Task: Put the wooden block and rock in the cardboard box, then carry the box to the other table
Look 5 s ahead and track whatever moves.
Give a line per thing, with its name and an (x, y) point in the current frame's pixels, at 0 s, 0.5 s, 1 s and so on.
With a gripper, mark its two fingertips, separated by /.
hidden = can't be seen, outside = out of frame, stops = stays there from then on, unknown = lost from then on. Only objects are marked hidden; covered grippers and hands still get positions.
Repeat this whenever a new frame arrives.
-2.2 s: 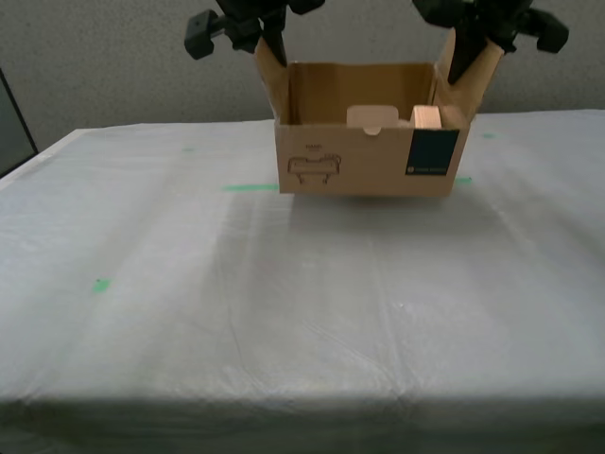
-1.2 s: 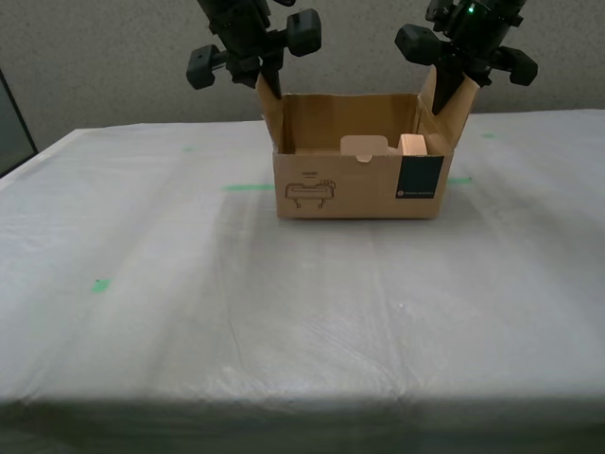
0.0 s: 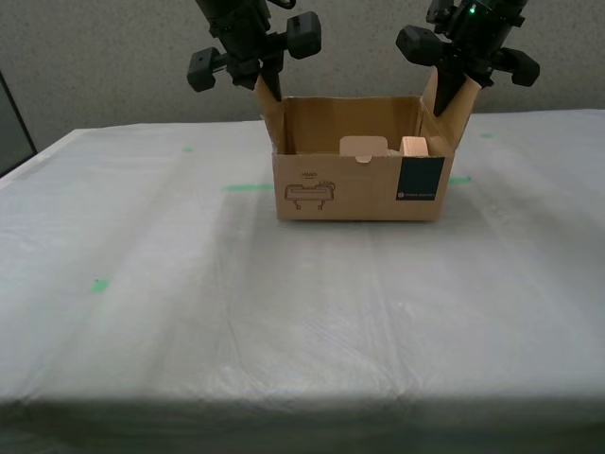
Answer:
open cardboard box: (359, 158) (360, 159) (362, 166) stops
wooden block: (413, 157) (413, 158) (414, 165) stops
left gripper: (276, 102)/(281, 101) (275, 103)/(280, 102) (269, 103)/(286, 101) (262, 105)/(292, 99) (258, 108)/(297, 98) (253, 111)/(302, 97) (241, 110)/(294, 99) (229, 57)/(286, 41) outside outside outside
right gripper: (436, 116)/(441, 117) (436, 117)/(441, 118) (435, 117)/(444, 118) (429, 115)/(452, 117) (421, 114)/(460, 117) (412, 113)/(469, 116) (418, 111)/(473, 116) (430, 56)/(485, 66) (470, 0)/(526, 3) outside outside

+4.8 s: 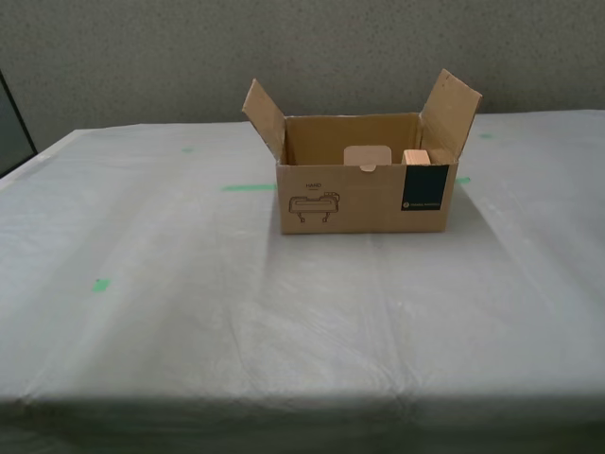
left gripper: outside (125, 35)/(193, 29) (121, 47)/(187, 38) (113, 67)/(177, 53) (110, 76)/(172, 60) (108, 80)/(170, 66) stops
right gripper: outside (522, 41)/(589, 48) (536, 45)/(594, 53) (559, 53)/(602, 62) (568, 56)/(603, 65) stops

